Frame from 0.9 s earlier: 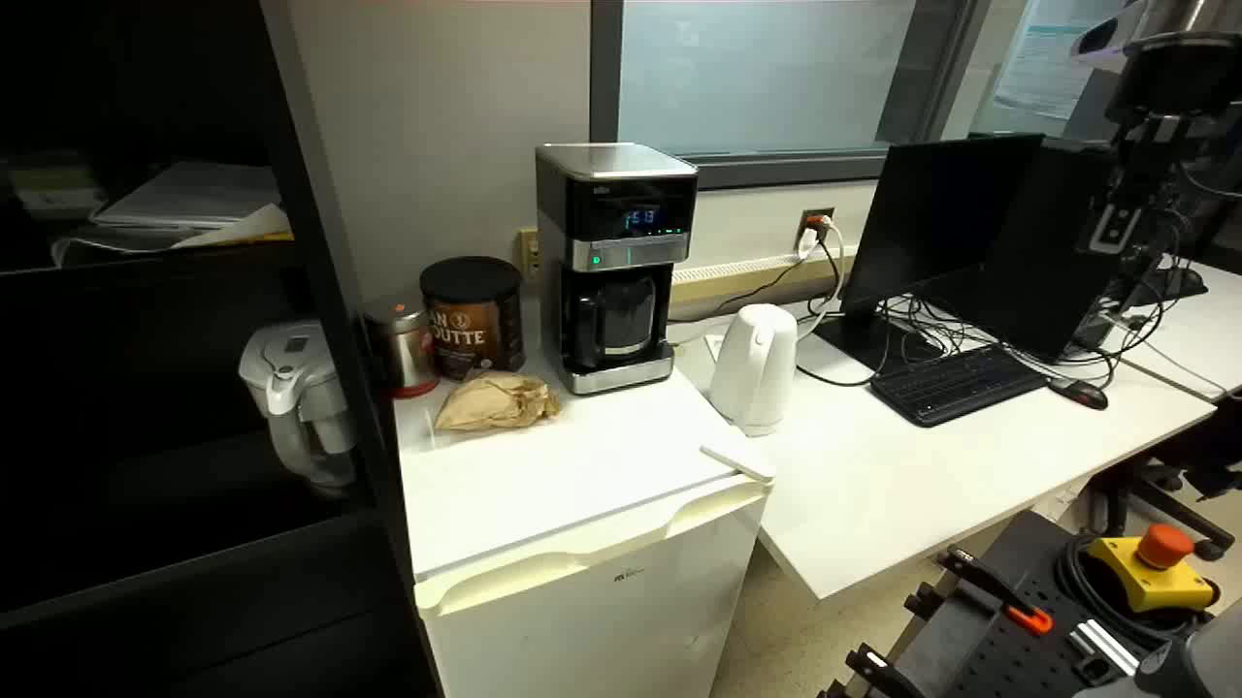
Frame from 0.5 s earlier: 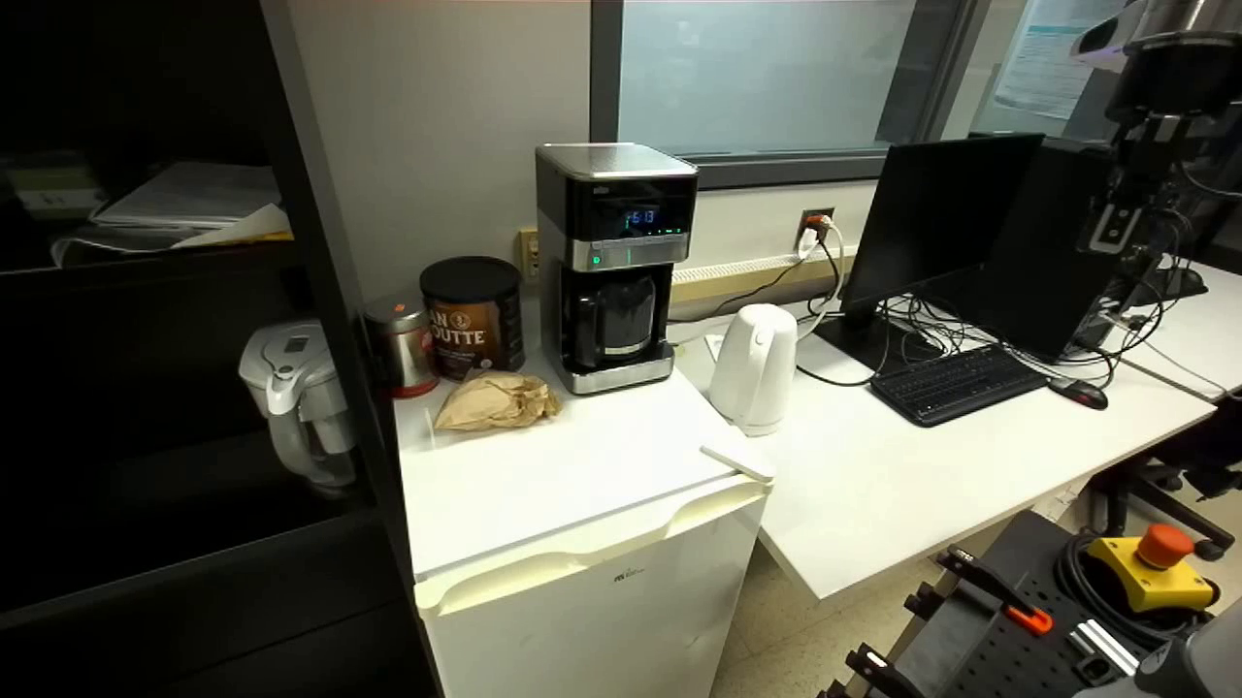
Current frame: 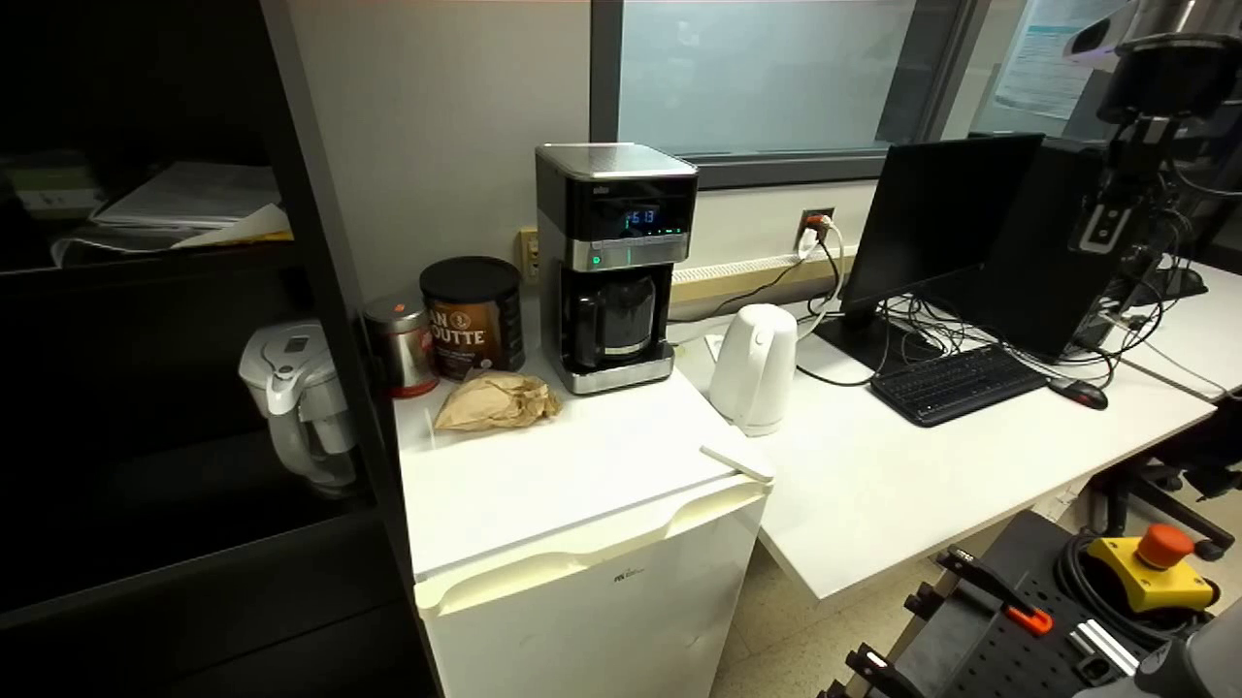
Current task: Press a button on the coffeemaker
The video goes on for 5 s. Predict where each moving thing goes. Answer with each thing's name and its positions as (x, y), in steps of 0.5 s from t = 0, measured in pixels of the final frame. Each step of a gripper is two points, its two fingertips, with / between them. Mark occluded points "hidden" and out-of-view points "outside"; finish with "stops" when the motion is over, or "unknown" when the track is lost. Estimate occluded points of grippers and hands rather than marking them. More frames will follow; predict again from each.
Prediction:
gripper: (1082, 250)/(1091, 252) (1002, 244)/(1003, 254) (921, 247)/(921, 265) (845, 262)/(846, 273) (774, 258)/(774, 258) (725, 248)/(725, 248) (700, 249)/(700, 250) (684, 244)/(684, 245) (676, 245)/(677, 245) stops

